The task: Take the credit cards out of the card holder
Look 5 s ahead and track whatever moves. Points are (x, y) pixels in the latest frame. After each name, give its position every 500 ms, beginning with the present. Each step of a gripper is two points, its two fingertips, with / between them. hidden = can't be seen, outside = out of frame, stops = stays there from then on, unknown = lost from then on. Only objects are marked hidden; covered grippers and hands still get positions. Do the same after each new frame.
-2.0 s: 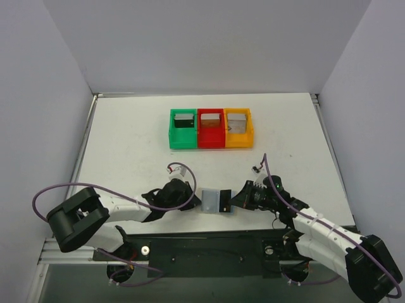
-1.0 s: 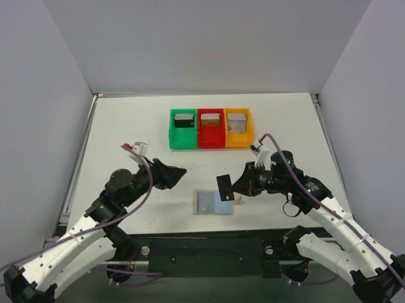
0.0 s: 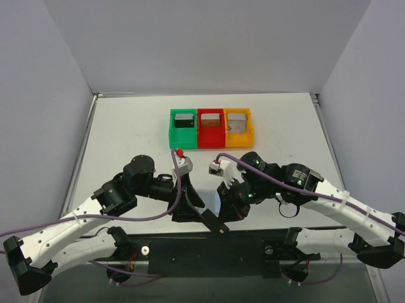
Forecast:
black credit card: (215, 223) (211, 224) (210, 223) (211, 212) (214, 196) (215, 187) (216, 182) (216, 181) (215, 182) (219, 191) (221, 200)
robot's left gripper: (204, 205)/(204, 219) (204, 209)/(204, 218) (205, 218)/(205, 219) (206, 214)/(206, 214) (208, 187)/(208, 187) (208, 178)/(208, 178) (207, 179)/(207, 179) (206, 177)/(206, 177) (208, 176)/(207, 179) (191, 154)/(191, 167) (216, 188)/(216, 201)
robot's right gripper: (218, 222)/(219, 220) (215, 224)/(216, 222) (214, 222)/(214, 221) (217, 217)/(224, 206) (225, 201)/(232, 194) (220, 186)/(226, 180) (220, 183)/(222, 180) (220, 185)/(222, 182) (222, 185)/(222, 184) (231, 191)/(231, 190) (228, 202)/(229, 201)

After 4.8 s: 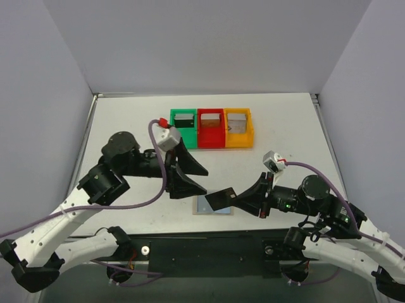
black credit card: (221, 199) (221, 201) (220, 201) (221, 201) (221, 202) (221, 202) (221, 202) (218, 194) (204, 169) (193, 153) (185, 148)
robot's left gripper: (208, 173)/(207, 190) (214, 194)/(215, 202) (213, 190)/(213, 198) (214, 196)/(213, 201) (214, 199)/(214, 202) (215, 199)/(215, 202) (216, 199)/(216, 200) (216, 199)/(216, 199) (201, 172)/(201, 172) (189, 153)/(189, 153) (183, 150)/(183, 150)
robot's right gripper: (229, 201)/(230, 200) (228, 203)/(228, 201) (227, 203)/(228, 202) (228, 203)/(228, 202) (228, 204)/(229, 202) (229, 204)/(229, 203) (229, 205)/(229, 203) (228, 209)/(230, 199) (246, 200)/(252, 190) (248, 199)/(254, 191) (250, 200)/(257, 192)

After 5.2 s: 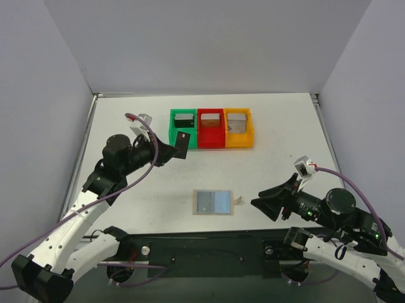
black credit card: (181, 145) (177, 136) (175, 125) (173, 116) (172, 115) (177, 118) (178, 118) (175, 118) (172, 120) (167, 118) (178, 119)
robot's left gripper: (178, 148)/(178, 148) (173, 144)/(173, 144) (172, 129)/(172, 129) (167, 116)/(167, 116) (170, 119)/(170, 119) (173, 122)/(173, 122) (175, 122)/(175, 122) (173, 122)/(173, 122) (170, 124)/(170, 124) (163, 121)/(163, 121) (179, 114)/(179, 114)
robot's right gripper: (251, 200)/(257, 193) (251, 202)/(258, 196) (249, 206)/(256, 200) (248, 207)/(255, 201) (259, 202)/(269, 195) (306, 195)/(319, 180) (284, 195)/(303, 180) (284, 192)/(305, 181) (268, 198)/(289, 188) (256, 200)/(277, 189) (255, 203)/(275, 192)

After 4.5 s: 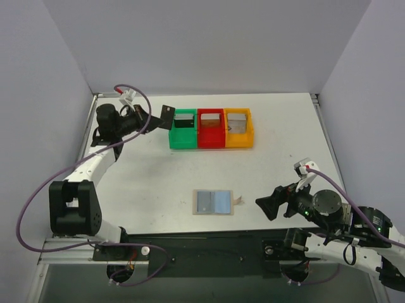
black credit card: (166, 117) (179, 119) (187, 119) (188, 114) (188, 110) (184, 112) (178, 114) (184, 118) (184, 120) (184, 122) (185, 124)
robot's left gripper: (163, 120)/(163, 120) (180, 116)/(180, 116) (179, 124)/(179, 124) (185, 114)/(185, 114) (182, 109)/(182, 109) (180, 115)/(180, 115) (173, 116)/(173, 116) (181, 119)/(181, 119) (179, 121)/(179, 121) (181, 127)/(181, 127) (181, 125)/(181, 125)
robot's right gripper: (256, 200)/(277, 189) (254, 203)/(275, 192) (251, 202)/(272, 191) (253, 200)/(273, 190) (251, 201)/(272, 192) (249, 202)/(270, 193) (247, 203)/(268, 194) (246, 202)/(267, 193) stops

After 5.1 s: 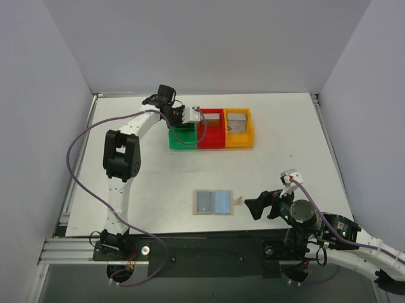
robot's left gripper: (182, 124)/(182, 124) (182, 127)/(182, 127) (183, 125)/(183, 127) (181, 123)/(182, 125) (179, 117)/(181, 121) (182, 112)/(184, 117) (185, 110)/(187, 115) (184, 105)/(187, 110) (184, 114)/(187, 119) (183, 109)/(191, 118) (178, 116)/(191, 126)

